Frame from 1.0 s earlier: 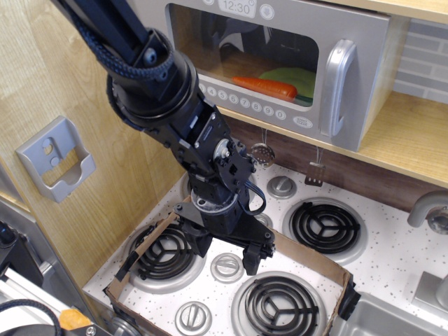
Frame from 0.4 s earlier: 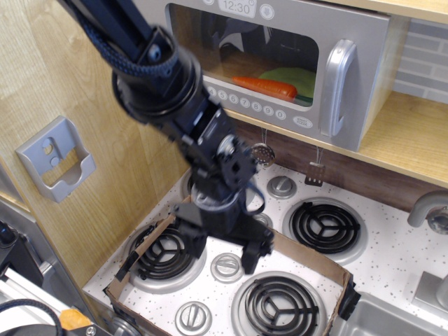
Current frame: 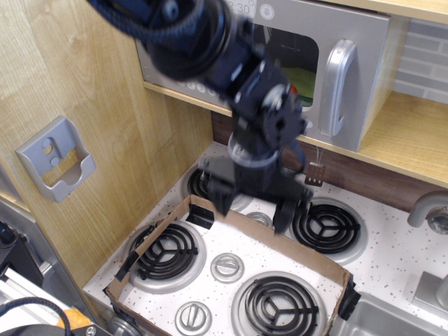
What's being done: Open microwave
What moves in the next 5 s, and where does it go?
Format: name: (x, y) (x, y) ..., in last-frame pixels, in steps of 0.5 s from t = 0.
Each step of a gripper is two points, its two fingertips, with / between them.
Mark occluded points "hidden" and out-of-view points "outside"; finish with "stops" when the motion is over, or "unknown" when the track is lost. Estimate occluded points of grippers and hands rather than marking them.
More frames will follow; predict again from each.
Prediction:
gray microwave door: (258, 62) (258, 62) (258, 62) (258, 62) (258, 62) (253, 66) (239, 79) stops
black robot gripper: (223, 215)/(279, 233) (258, 155)/(315, 174) (282, 122)/(339, 141) (295, 108)/(344, 126) (308, 94)/(349, 110) (301, 106)/(331, 116) (257, 156)/(297, 168) (264, 236)/(330, 247) (330, 256)/(405, 281) (390, 197)/(447, 220) (413, 148)/(447, 173)

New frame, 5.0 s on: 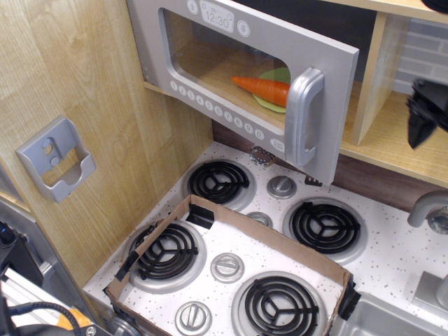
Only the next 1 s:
gray microwave door: (242, 78) (240, 79) (231, 84)
black robot gripper: (413, 148)/(447, 173) (360, 130)/(404, 162) (323, 143)/(366, 176)

